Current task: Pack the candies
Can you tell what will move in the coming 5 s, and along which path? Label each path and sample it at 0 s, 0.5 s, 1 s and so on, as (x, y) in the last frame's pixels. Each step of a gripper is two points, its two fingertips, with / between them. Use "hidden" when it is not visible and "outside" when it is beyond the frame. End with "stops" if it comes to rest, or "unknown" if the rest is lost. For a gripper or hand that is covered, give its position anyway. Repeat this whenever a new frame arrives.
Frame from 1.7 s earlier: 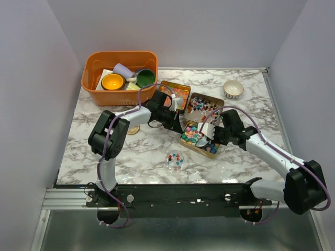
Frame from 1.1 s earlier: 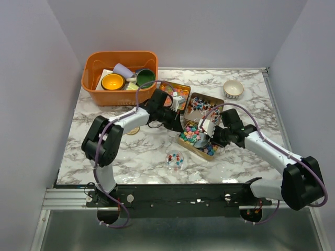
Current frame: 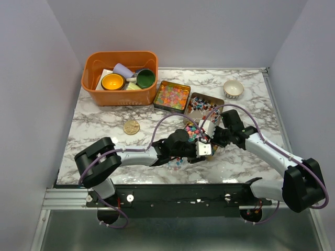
metal scoop: (205, 139) (204, 138) (205, 136) (204, 136) (203, 138) (201, 140) (199, 141) (196, 141) (194, 138) (194, 139) (195, 144)
tin of star candies: (199, 140) (198, 140) (197, 139) (196, 140) (194, 140) (192, 141) (189, 143) stops
robot's left gripper: (207, 149)/(208, 158) (210, 154)/(211, 161) (213, 155)/(213, 155) (213, 156)/(213, 158) (213, 156)/(213, 158) (212, 157)/(212, 158) (207, 149)/(207, 156) (197, 112)/(200, 125) (142, 92)/(155, 98) (139, 102)/(154, 108) (133, 102)/(148, 106)
robot's right gripper: (212, 142)/(213, 139) (211, 142)/(212, 139) (211, 140)/(212, 137) (211, 140)/(211, 137) (210, 145)/(211, 142) (207, 147)/(208, 144) (205, 145)/(206, 142) (205, 148)/(206, 145) (205, 143)/(205, 140) (208, 144)/(208, 140) (209, 147)/(209, 143)

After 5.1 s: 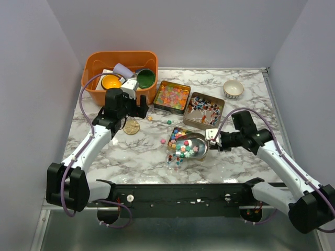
metal scoop: (196, 145) (193, 146) (192, 146) (193, 144) (190, 132) (184, 117) (190, 104) (207, 96) (216, 107) (214, 108) (212, 108)
robot's left gripper: (132, 103)/(148, 107) (130, 104)/(145, 108) (131, 105)/(146, 108) (135, 104)/(150, 107) (156, 101)/(163, 105) (173, 108)/(173, 108) (173, 100)/(176, 103) (164, 103)/(170, 107) stops
robot's right gripper: (209, 147)/(209, 144) (207, 148)/(207, 145) (207, 144)/(206, 140) (208, 143)/(207, 140) (208, 135)/(208, 131) (195, 115)/(195, 111) (199, 111)/(200, 107) (218, 98)/(219, 95) (227, 110)/(228, 107) (223, 113)/(224, 111) (220, 115)/(221, 112)

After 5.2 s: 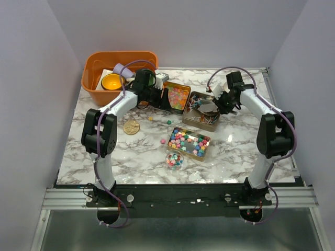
metal scoop: (211, 107) (205, 105) (205, 106) (205, 108) (207, 109) (213, 109) (216, 105) (209, 120) (196, 144) (188, 144) (189, 142)
robot's left gripper: (165, 105)/(171, 108) (167, 105)/(173, 108) (168, 106)/(174, 109) (167, 106)/(173, 110) (166, 108)/(172, 111) (166, 106)/(172, 110) (165, 107)/(171, 111) (157, 105)/(164, 110) (149, 111)/(156, 116) (141, 109)/(149, 114) (141, 107)/(149, 112)
robot's right gripper: (220, 113)/(221, 110) (214, 111)/(215, 108) (214, 114)/(215, 111) (214, 116)/(215, 113) (216, 118)/(217, 115) (222, 118)/(224, 115) (226, 116)/(228, 113) (221, 128)/(223, 125) (211, 145)/(211, 141) (205, 143)/(204, 140) (207, 139)/(206, 136)

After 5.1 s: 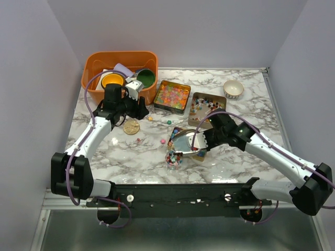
metal scoop: (189, 142) (194, 128) (206, 106) (221, 84) (226, 90) (230, 94) (229, 95) (223, 98) (202, 93) (191, 100) (188, 106)
tin of star candies: (189, 144) (189, 144) (189, 144) (189, 144) (189, 144) (189, 144) (191, 147) (197, 156) stops
tin of gummy candies: (172, 97) (172, 97) (172, 97) (172, 97) (172, 98) (172, 102) (173, 111) (173, 117) stops
clear round jar: (174, 160) (174, 160) (174, 160) (174, 160) (174, 160) (174, 160) (174, 164) (173, 173) stops
green star candy: (169, 122) (169, 122) (169, 122) (169, 122) (169, 122) (169, 124) (169, 130) (170, 136) stops
robot's left gripper: (141, 107)/(149, 111) (142, 108)/(150, 112) (149, 103)/(157, 110) (174, 97)/(179, 106) (174, 101)/(176, 109) (175, 114)/(175, 119) (179, 128)/(179, 132) (182, 128)/(184, 139) (154, 117)/(163, 123) (141, 121)/(153, 122) (143, 125)/(154, 126)
robot's right gripper: (207, 139)/(206, 135) (210, 134)/(209, 131) (219, 106)/(221, 103) (233, 97)/(235, 95) (237, 103)/(239, 101) (239, 109)/(242, 107) (239, 108)/(242, 107) (238, 110)/(240, 107) (215, 95)/(215, 92) (206, 92)/(204, 89) (198, 95)/(196, 93)

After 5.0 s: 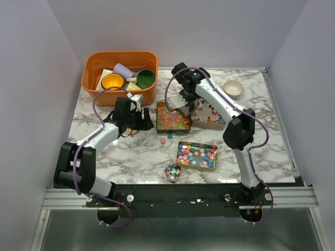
metal scoop: (188, 106) (183, 110) (178, 116) (175, 118) (176, 118) (180, 117) (184, 115) (188, 113) (190, 129) (191, 147) (187, 152)
tin of lollipops: (208, 111) (209, 111) (209, 111) (209, 111) (212, 111) (215, 111) stops
robot's left gripper: (143, 124)/(153, 125) (150, 134)/(159, 134) (158, 134)/(164, 134) (159, 133)/(165, 133) (155, 133)/(162, 134) (152, 132)/(159, 134) (152, 129)/(159, 131) (152, 123)/(158, 126) (150, 119)/(158, 122) (137, 115)/(148, 118) (130, 115)/(142, 118)
robot's right gripper: (199, 95)/(197, 93) (195, 98)/(193, 95) (193, 105)/(191, 103) (188, 113)/(186, 110) (190, 114)/(189, 111) (195, 118)/(195, 116) (201, 116)/(201, 113) (203, 119)/(204, 116) (209, 120)/(209, 117) (210, 145)/(208, 141) (206, 146)/(205, 142)

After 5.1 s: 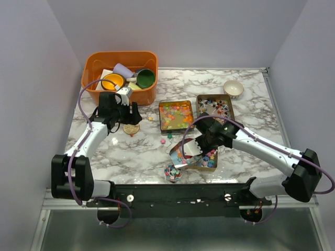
metal scoop: (187, 153) (185, 153) (185, 153) (185, 154) (186, 154) (213, 131) (250, 117) stops
robot's left gripper: (130, 115)/(141, 118) (130, 114)/(141, 116) (130, 113)/(141, 115) (130, 113)/(141, 115) (130, 113)/(141, 115) (131, 114)/(142, 115) (133, 121)/(144, 122) (131, 123)/(143, 126) (125, 119)/(138, 125) (125, 119)/(137, 125) (123, 122)/(136, 128)
robot's right gripper: (205, 145)/(204, 142) (205, 143)/(203, 140) (204, 143)/(202, 140) (204, 142)/(202, 139) (206, 140)/(204, 138) (236, 134)/(237, 131) (255, 130)/(258, 129) (248, 128)/(255, 127) (245, 110)/(260, 108) (242, 107)/(258, 105) (241, 108)/(258, 105)

